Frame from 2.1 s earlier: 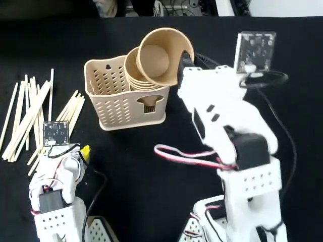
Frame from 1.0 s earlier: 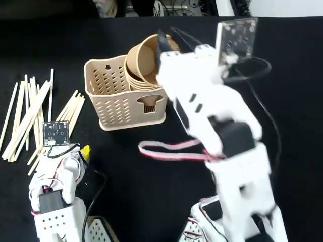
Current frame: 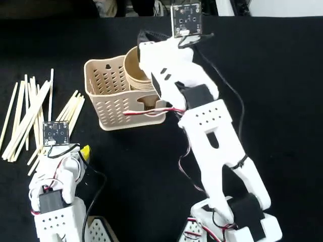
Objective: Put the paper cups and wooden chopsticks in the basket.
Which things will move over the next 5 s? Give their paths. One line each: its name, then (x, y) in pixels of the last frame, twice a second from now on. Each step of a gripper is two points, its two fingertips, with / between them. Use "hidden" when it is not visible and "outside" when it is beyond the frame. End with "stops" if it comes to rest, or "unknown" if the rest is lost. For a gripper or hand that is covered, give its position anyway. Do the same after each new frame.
pair of wooden chopsticks: (29, 120) (29, 120) (29, 120) (29, 120) (29, 120) (29, 120) (30, 120) (32, 120) (32, 119) (25, 111) (11, 96)
pair of wooden chopsticks: (25, 120) (25, 120) (25, 120) (25, 120) (25, 120) (25, 120) (25, 120) (25, 120) (22, 120) (18, 119) (15, 118)
left gripper: (68, 147)/(88, 147) (68, 147)/(88, 147) (68, 147)/(88, 147) (66, 147)/(86, 146) (54, 141)/(74, 140) (31, 125)/(55, 124) (22, 114)/(44, 113) (30, 111)/(49, 110) (31, 107)/(44, 106) (26, 96)/(34, 96) (10, 71)/(16, 71)
right gripper: (140, 36)/(144, 33) (156, 26)/(161, 24) (187, 70)/(191, 68) (210, 109)/(214, 106) (205, 122)/(209, 120) stops

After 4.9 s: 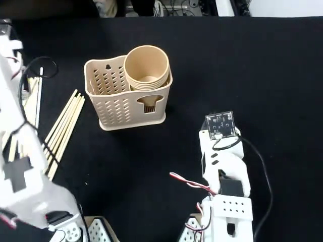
pair of wooden chopsticks: (11, 96) hidden (62, 35) (91, 43) (107, 66) (118, 76) stops
wooden chopstick: (61, 134) (61, 134) (61, 134) hidden hidden (61, 134) (61, 134) (54, 126) (42, 113) (26, 99) (22, 81)
wooden chopstick: (66, 139) (66, 139) (66, 139) hidden hidden (66, 139) (66, 139) (56, 129) (43, 116) (28, 101) (22, 83)
wooden chopstick: (53, 128) (53, 128) (53, 128) hidden hidden (53, 128) (53, 128) (52, 122) (43, 115) (36, 111) hidden
left gripper: (12, 73)/(18, 73) (0, 63)/(5, 63) (46, 11)/(53, 10) (85, 33)/(91, 33) (89, 49)/(112, 48) (52, 66)/(81, 64) (45, 113)/(69, 112) (50, 121)/(61, 121) (41, 108)/(48, 108) (25, 92)/(32, 91) (18, 72)/(25, 71)

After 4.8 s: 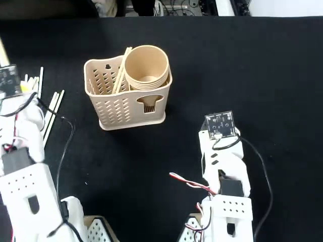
wooden chopstick: (16, 88) (31, 71) (67, 56) (92, 48) (97, 74) (99, 83) (100, 81) (101, 80) (102, 80) stops
wooden chopstick: (17, 91) (28, 71) (87, 124) (90, 118) (90, 118) (90, 118) (90, 118) (81, 111) (61, 91) (40, 71) (49, 62)
left gripper: (13, 82)/(20, 81) (24, 57)/(33, 55) (63, 52)/(72, 50) (90, 48)/(98, 46) (53, 58)/(71, 52) (47, 71)/(67, 65) (60, 85)/(78, 83) (61, 87)/(76, 87) (43, 71)/(55, 71) (25, 54)/(33, 54) (35, 42)/(41, 40)

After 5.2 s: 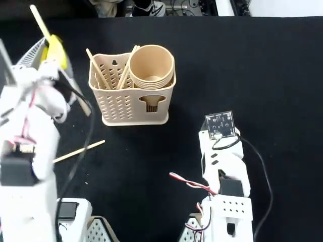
wooden chopstick: (60, 60) (90, 42) (102, 50) (105, 72) (105, 77) stops
wooden chopstick: (59, 159) (59, 159) (59, 159) (59, 159) (59, 159) (59, 159) (45, 146) (48, 137) (45, 139) (59, 147) (59, 147)
left gripper: (45, 37)/(53, 35) (76, 18)/(83, 17) (89, 25)/(102, 23) (46, 49)/(71, 47) (34, 77)/(57, 76) (32, 104)/(52, 104) (36, 113)/(51, 113) (31, 106)/(47, 106) (26, 92)/(43, 91) (34, 94)/(51, 93) (31, 90)/(47, 89)

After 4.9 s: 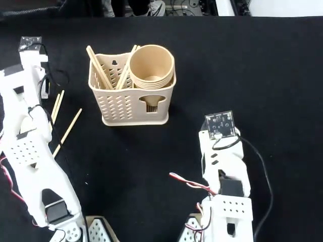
pair of wooden chopsticks: (15, 118) (15, 118) (16, 118) (18, 117) (15, 112) (9, 101) (12, 84) (31, 69) (57, 53) (85, 37) (103, 57)
left gripper: (31, 91)/(48, 90) (28, 89)/(42, 88) (28, 91)/(41, 90) (28, 93)/(39, 92) (25, 85)/(34, 84) (15, 67)/(23, 66) (8, 60)/(15, 59) (21, 56)/(29, 54) (47, 42)/(56, 40) (72, 19)/(81, 17) (90, 29)/(106, 29)
right gripper: (205, 121)/(209, 119) (205, 121)/(209, 119) (205, 121)/(209, 119) (205, 121)/(209, 119) (205, 121)/(209, 119) (205, 121)/(209, 119) (205, 121)/(209, 119) (209, 118)/(213, 116) (213, 117)/(218, 115) stops

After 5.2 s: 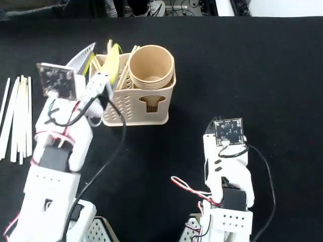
pair of wooden chopsticks: (108, 73) (109, 76) (110, 79) (111, 82) stops
pair of wooden chopsticks: (17, 121) (17, 121) (17, 121) (17, 121) (17, 121) (14, 117) (10, 106) (4, 93) (1, 75) (13, 46) (49, 30)
left gripper: (95, 43)/(117, 44) (64, 63)/(83, 63) (32, 83)/(50, 83) (0, 103)/(16, 102) (2, 106)/(16, 105) (10, 102)/(20, 101) (11, 88)/(19, 87) (5, 75)/(12, 74) outside (6, 13)/(10, 13) (31, 2)/(39, 0)

